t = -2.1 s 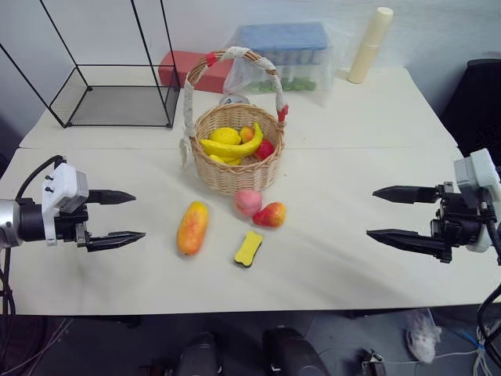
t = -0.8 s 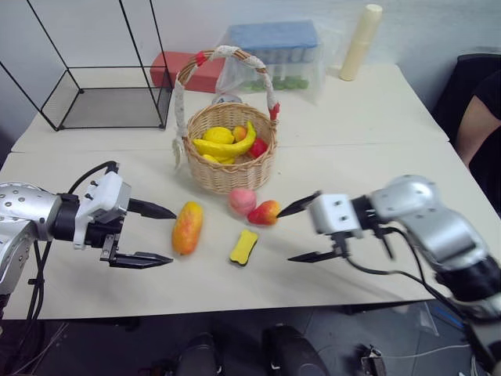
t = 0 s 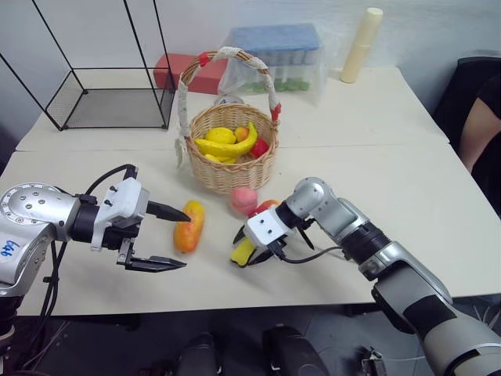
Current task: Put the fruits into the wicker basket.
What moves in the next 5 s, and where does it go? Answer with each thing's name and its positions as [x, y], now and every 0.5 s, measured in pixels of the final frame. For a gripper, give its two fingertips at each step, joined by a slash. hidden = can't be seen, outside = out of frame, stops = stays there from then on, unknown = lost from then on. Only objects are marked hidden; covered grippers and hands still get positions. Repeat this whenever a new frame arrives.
yellow bone-shaped eraser: [244, 250] [305, 241] [374, 228] [382, 237] [389, 240] [389, 240] [390, 240] [392, 240] [389, 239] [387, 237] hidden
long orange mango: [188, 227] [192, 226] [192, 226] [193, 226] [200, 223] [208, 216] [219, 177] [248, 126] [253, 137] stops
pink peach: [243, 201] [247, 201] [247, 201] [248, 200] [254, 200] [254, 200] [254, 200] [254, 200] [252, 199] [249, 198] [247, 199]
red-yellow pear: [265, 213] [269, 213] [269, 213] [271, 213] [276, 213] [276, 213] [276, 213] [276, 213] [274, 212] [271, 211] [269, 211]
wicker basket: [233, 140] [236, 140] [236, 140] [238, 140] [245, 139] [245, 139] [247, 138] [246, 138] [243, 137] [238, 136] [236, 136]
left gripper: [191, 220]/[187, 265] [215, 197]/[210, 244] [225, 179]/[224, 226] [201, 194]/[209, 226] [178, 220]/[198, 229] [198, 217]/[212, 224] [209, 180]/[220, 190] [235, 128]/[253, 134] [221, 152]/[234, 173] [204, 181]/[204, 222] [204, 172]/[207, 213]
right gripper: [233, 244]/[244, 266] [299, 234]/[301, 249] [376, 213]/[368, 231] [383, 201]/[365, 231] [335, 189]/[329, 236] [334, 194]/[325, 237] [336, 188]/[324, 231] [336, 176]/[321, 219] [319, 179]/[304, 219] [280, 185]/[266, 219] [248, 184]/[234, 209]

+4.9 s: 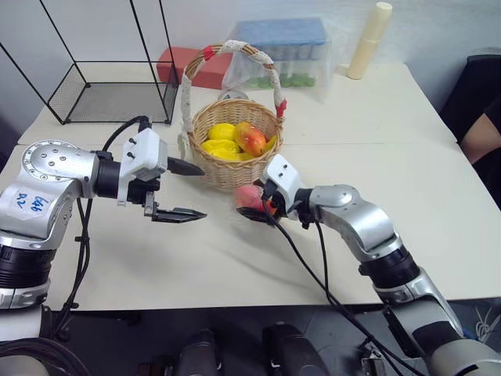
long orange mango: [250, 139] [250, 139] [246, 139] [252, 137] [246, 136] [246, 136] [249, 136] [250, 135] [243, 133] [243, 131] [310, 141]
pink peach: [249, 198] [241, 201] [226, 114] [241, 145] [235, 151] [235, 151] [236, 152] [246, 154] [238, 155] [239, 151] [301, 162]
red-yellow pear: [269, 211] [269, 211] [268, 211] [269, 211] [263, 211] [259, 210] [222, 125] [226, 135] [217, 143] [216, 139] [279, 146]
wicker basket: [236, 136] [236, 136] [231, 136] [236, 136] [227, 137] [227, 137] [230, 136] [230, 136] [223, 136] [225, 134] [290, 142]
left gripper: [205, 173]/[207, 215] [200, 166]/[205, 207] [172, 146]/[186, 180] [189, 151]/[199, 189] [206, 161]/[211, 202] [203, 158]/[209, 199] [181, 140]/[195, 175] [182, 141]/[198, 175] [203, 122]/[221, 158] [206, 130]/[224, 166] [218, 132]/[233, 167]
right gripper: [250, 183]/[235, 209] [241, 188]/[231, 207] [228, 100]/[213, 121] [259, 134]/[244, 168] [265, 194]/[255, 228] [261, 200]/[250, 219] [227, 121]/[213, 137] [265, 87]/[236, 113] [272, 108]/[252, 114] [268, 108]/[261, 111] [343, 121]/[336, 124]

